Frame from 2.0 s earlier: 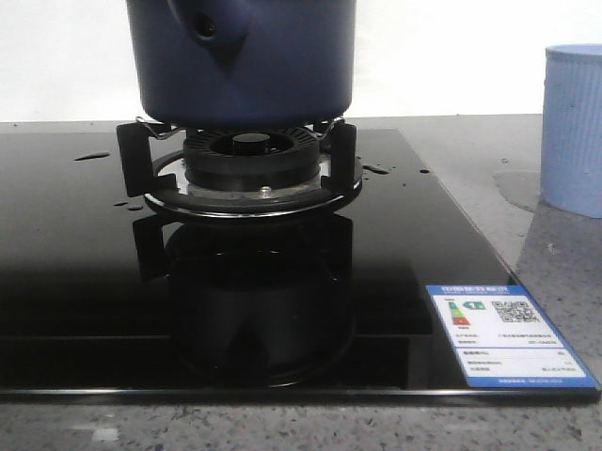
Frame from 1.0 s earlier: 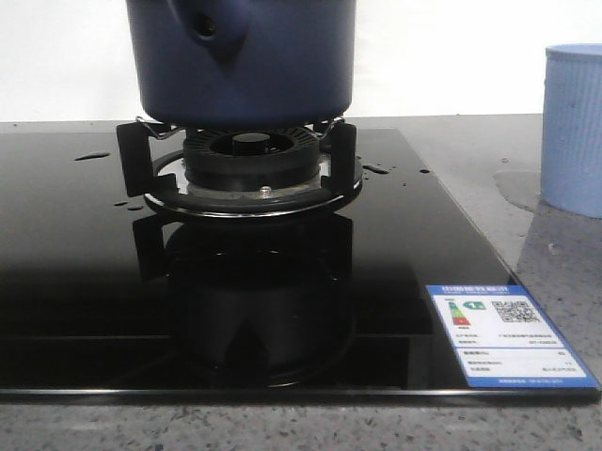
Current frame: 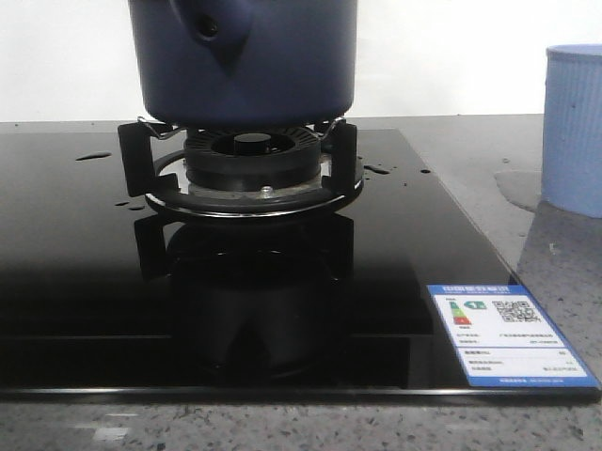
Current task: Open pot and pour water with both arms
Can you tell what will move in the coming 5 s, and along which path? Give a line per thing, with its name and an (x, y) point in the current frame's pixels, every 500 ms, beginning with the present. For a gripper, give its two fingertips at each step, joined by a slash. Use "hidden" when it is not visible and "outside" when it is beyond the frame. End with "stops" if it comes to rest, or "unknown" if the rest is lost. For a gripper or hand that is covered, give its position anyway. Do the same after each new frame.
right gripper: outside outside outside (561, 45)/(568, 58) (539, 89)/(557, 86) (546, 111)/(557, 101) outside outside outside outside outside

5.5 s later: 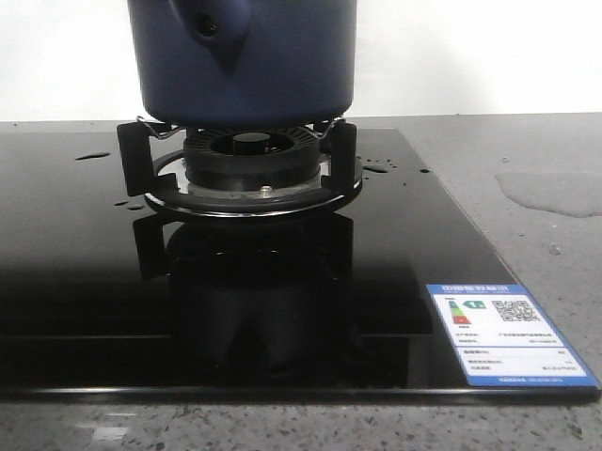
light blue ribbed cup: hidden hidden hidden hidden hidden (573, 131) (589, 134) stops

